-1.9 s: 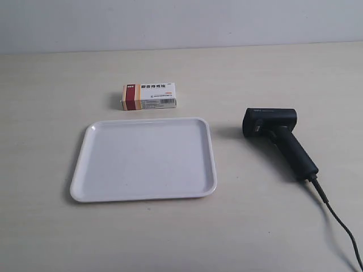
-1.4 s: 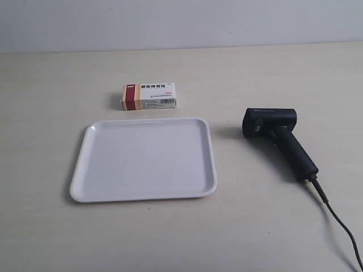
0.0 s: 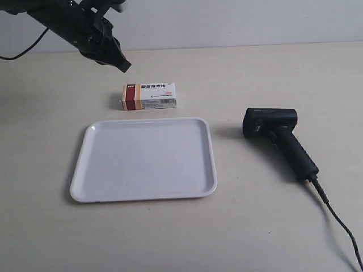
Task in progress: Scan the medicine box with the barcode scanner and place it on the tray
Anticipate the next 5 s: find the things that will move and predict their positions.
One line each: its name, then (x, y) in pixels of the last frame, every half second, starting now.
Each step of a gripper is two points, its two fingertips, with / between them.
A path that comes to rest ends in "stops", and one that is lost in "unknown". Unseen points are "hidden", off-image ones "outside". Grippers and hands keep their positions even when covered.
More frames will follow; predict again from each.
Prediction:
white and red medicine box: (149, 96) (149, 96) (149, 96) (146, 97) (136, 123) (131, 135) (133, 130) (134, 137) stops
black barcode scanner: (281, 142) (281, 142) (281, 142) (281, 142) (281, 142) (281, 142) (287, 142) (289, 147) (283, 159) stops
robot's left gripper: (123, 63)/(124, 64) (137, 74)/(150, 108) (148, 84)/(158, 115) (142, 81)/(148, 98) (148, 74)/(149, 103) (132, 121)/(132, 154) (133, 116)/(134, 149) (137, 130)/(136, 162) (136, 127)/(136, 159) stops
robot's right gripper: outside outside outside outside outside (279, 133)/(321, 132) (270, 140)/(296, 136) (273, 144)/(296, 137) (269, 160)/(290, 153) (262, 162)/(290, 154) (261, 157)/(288, 151)

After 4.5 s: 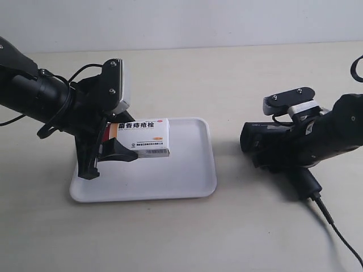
white and red medicine box: (135, 139) (135, 139) (135, 139) (136, 147) (136, 152) (135, 154) stops
black barcode scanner: (281, 158) (281, 159) (284, 137) (279, 141) (279, 143) stops
robot's left gripper: (136, 127)/(136, 159) (136, 127)/(136, 159) (136, 127)/(136, 158) (134, 138)/(139, 165) (135, 142)/(141, 172) (126, 88)/(149, 132) (72, 60)/(74, 62) (32, 170)/(33, 172) outside outside outside
robot's right gripper: (261, 162)/(291, 154) (262, 158)/(289, 151) (266, 139)/(294, 129) (263, 140)/(289, 133) (261, 144)/(288, 139) (261, 107)/(306, 102) outside outside stops

